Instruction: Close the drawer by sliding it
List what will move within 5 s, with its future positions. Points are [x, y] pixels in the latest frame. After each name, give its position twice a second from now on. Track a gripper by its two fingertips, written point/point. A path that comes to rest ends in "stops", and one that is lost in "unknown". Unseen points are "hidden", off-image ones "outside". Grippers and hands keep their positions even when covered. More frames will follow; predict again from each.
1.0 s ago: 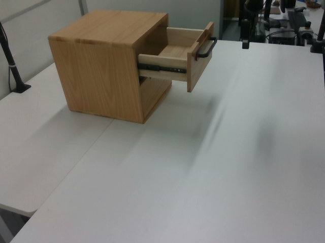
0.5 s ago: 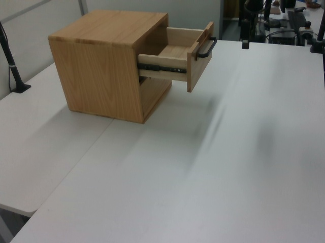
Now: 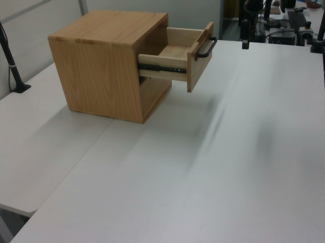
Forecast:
wooden drawer with black handle: [173, 53] [173, 53] [173, 53] [172, 53] [167, 52] [153, 51] [135, 48] [127, 47] stops
gripper: [251, 37]/[246, 49] [249, 46]/[247, 51] [243, 53]/[243, 54] [229, 53]/[229, 53] [209, 55]/[209, 55] [193, 48]/[193, 48] [173, 47]/[172, 47] [166, 45]/[165, 45] [168, 46]/[168, 46] [204, 50]/[203, 50] [240, 42]/[240, 43]

